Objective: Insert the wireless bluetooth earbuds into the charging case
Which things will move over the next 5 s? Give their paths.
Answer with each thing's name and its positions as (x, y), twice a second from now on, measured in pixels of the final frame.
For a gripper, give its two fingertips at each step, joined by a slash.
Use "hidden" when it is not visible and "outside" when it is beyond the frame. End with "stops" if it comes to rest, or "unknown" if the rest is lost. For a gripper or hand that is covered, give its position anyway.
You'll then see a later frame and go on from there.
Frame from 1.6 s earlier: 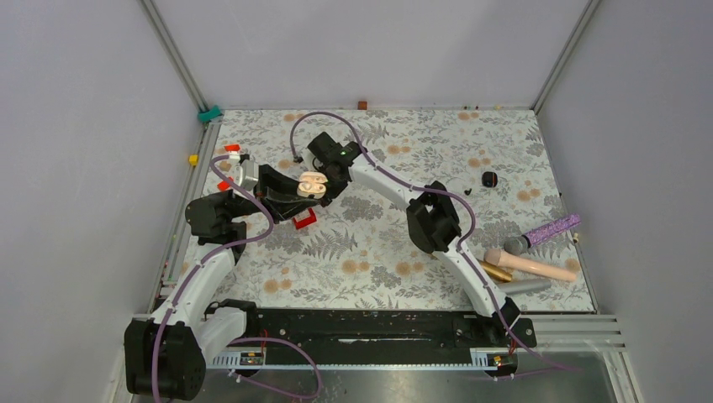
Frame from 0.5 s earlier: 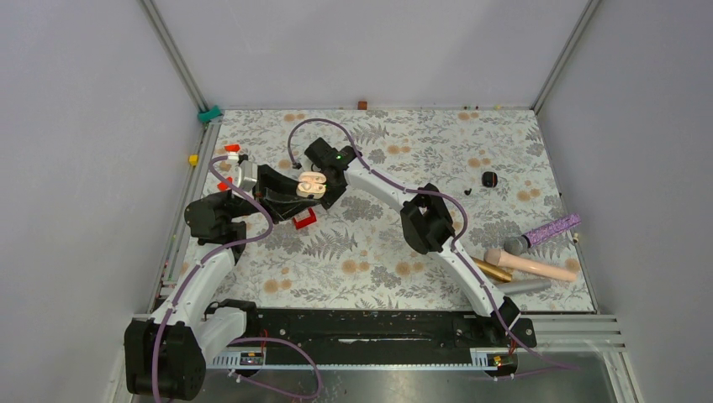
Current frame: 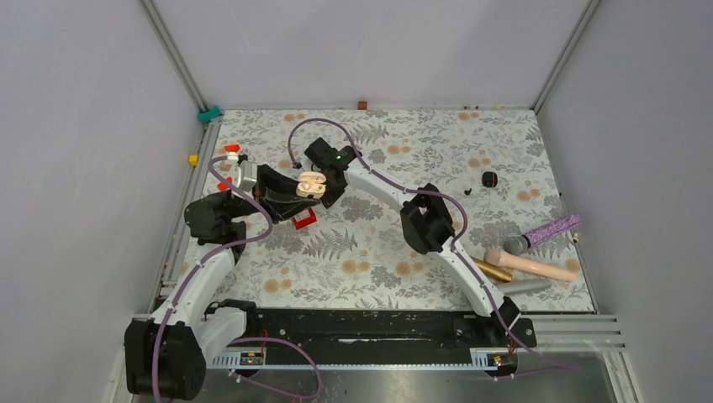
pale pink earbud charging case: (311, 185) (312, 183) (320, 185) (338, 194) (351, 203) (355, 209) (358, 213) (359, 213) (360, 213) (355, 209) (338, 190)
robot's left gripper: (318, 189)/(319, 197) (318, 189)/(319, 197) (328, 186)/(329, 193) (348, 204)/(349, 210) (358, 218)/(358, 224) (359, 226)/(359, 232) (360, 229)/(360, 236) (361, 229)/(361, 236) (361, 230)/(361, 236) (362, 228)/(361, 234) (338, 198)/(339, 203)
robot's right gripper: (327, 207)/(329, 204) (346, 202)/(348, 199) (400, 186)/(403, 182) (417, 191)/(419, 186) (388, 216)/(388, 211) (385, 221)/(384, 215) (379, 228)/(378, 223) (378, 227)/(377, 222) (378, 228)/(377, 222) (377, 229)/(376, 223) (391, 220)/(391, 213)

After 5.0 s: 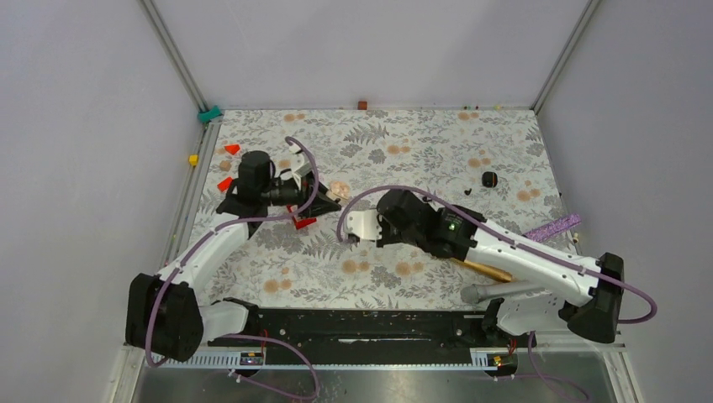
pale pink earbud charging case: (339, 190) (325, 179) (313, 170) (312, 170) stops
robot's left gripper: (340, 200)/(341, 205) (318, 181)/(320, 187) (316, 179)/(319, 185) stops
robot's right gripper: (390, 220)/(390, 214) (376, 227)/(375, 222) (364, 225)/(363, 219) (363, 219)/(364, 207) (374, 213)/(377, 202) (378, 227)/(380, 216) (371, 226)/(374, 215) (371, 229)/(374, 217) (375, 219)/(379, 207) (377, 211)/(380, 199) (374, 223)/(381, 212)

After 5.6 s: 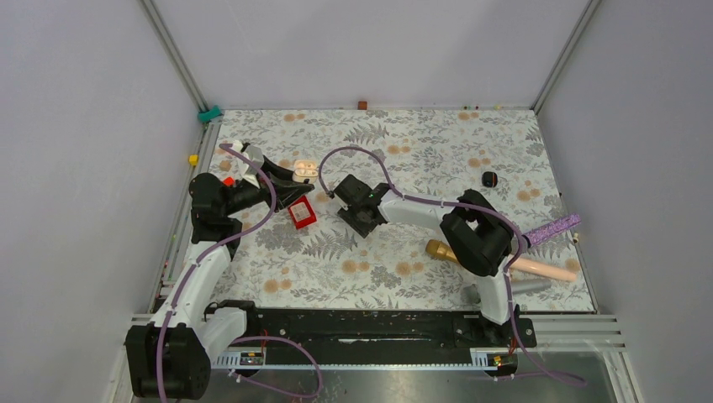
pale pink earbud charging case: (305, 170) (305, 170) (304, 170) (304, 171) (323, 186) (338, 206) (348, 222) (349, 223) (349, 220) (340, 209) (325, 195)
robot's left gripper: (311, 177)/(313, 183) (310, 177)/(313, 183) (310, 176)/(312, 182) (310, 178)/(312, 184) (327, 193)/(328, 200) (346, 221)/(346, 228) (348, 229)/(348, 237) (350, 230)/(349, 237) (351, 230)/(350, 237) (329, 203)/(331, 210) (324, 197)/(325, 205)
robot's right gripper: (364, 230)/(372, 220) (365, 226)/(373, 217) (367, 223)/(371, 218) (366, 204)/(370, 200) (375, 208)/(377, 204) (373, 228)/(373, 224) (370, 228)/(371, 225) (369, 226)/(370, 224) (367, 230)/(369, 227) (382, 228)/(386, 216) (371, 207)/(379, 198)

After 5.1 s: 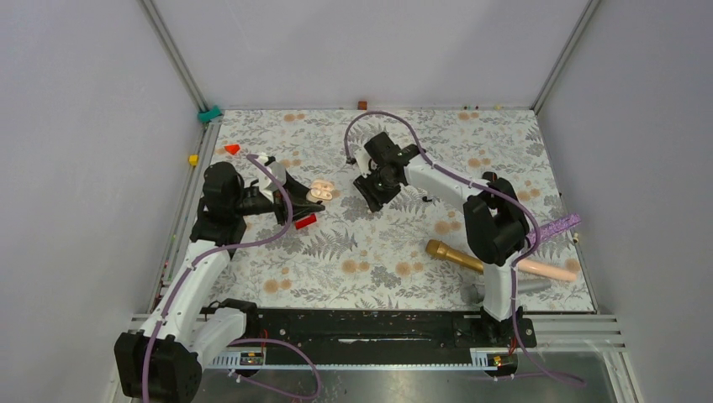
pale pink earbud charging case: (321, 190) (321, 191) (321, 191) (321, 191) (321, 191) (323, 193) (328, 197) (330, 200) stops
robot's left gripper: (324, 197)/(325, 205) (324, 197)/(325, 205) (324, 198)/(325, 205) (324, 198)/(325, 205) (324, 198)/(325, 205) (324, 198)/(325, 205) (327, 200)/(327, 207) (333, 205)/(334, 213) stops
robot's right gripper: (372, 211)/(381, 202) (371, 221)/(380, 208) (374, 217)/(378, 202) (369, 214)/(374, 200) (371, 212)/(374, 203) (372, 210)/(374, 206) (386, 183)/(387, 181) (388, 201)/(397, 186) (428, 194)/(434, 186) (436, 206)/(440, 197) (433, 209)/(439, 199)

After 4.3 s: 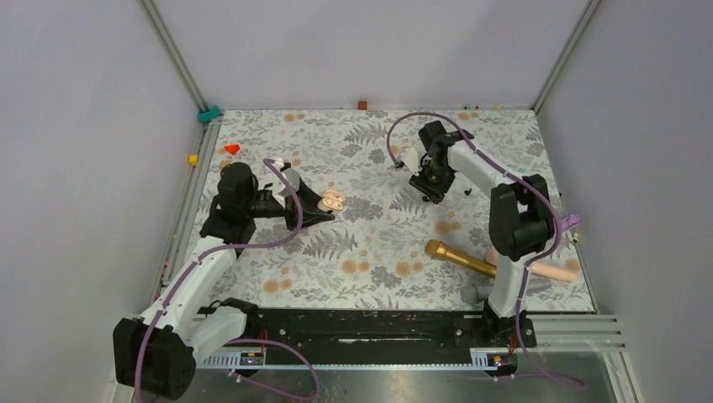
robot's right gripper: (435, 203)/(440, 194) (434, 209)/(439, 200) (430, 210)/(436, 199) (431, 210)/(438, 200) (428, 216)/(439, 207) (429, 216)/(438, 209) (436, 213)/(439, 210) (421, 210)/(424, 206) (375, 227)/(376, 222) (376, 241)/(380, 214) (382, 212)/(397, 185)

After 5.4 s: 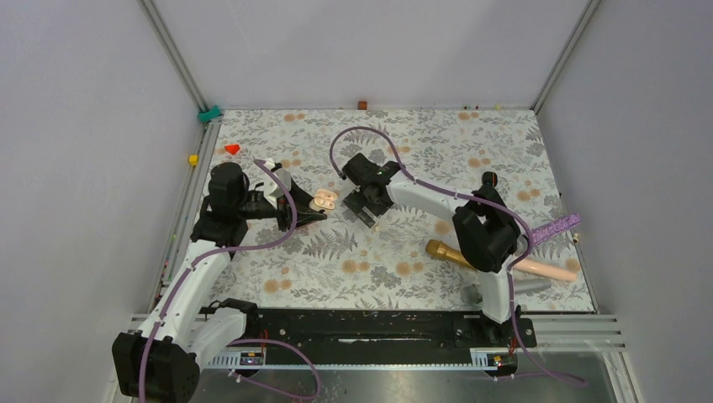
robot's right gripper: (373, 220)/(394, 199) (374, 226)/(394, 205) (378, 226)/(398, 205) (380, 225)/(399, 203) (383, 223)/(402, 201) (389, 215)/(407, 192) (389, 216)/(405, 193) (382, 221)/(398, 197) (384, 205)/(402, 181) (379, 218)/(393, 205) (379, 224)/(393, 218)

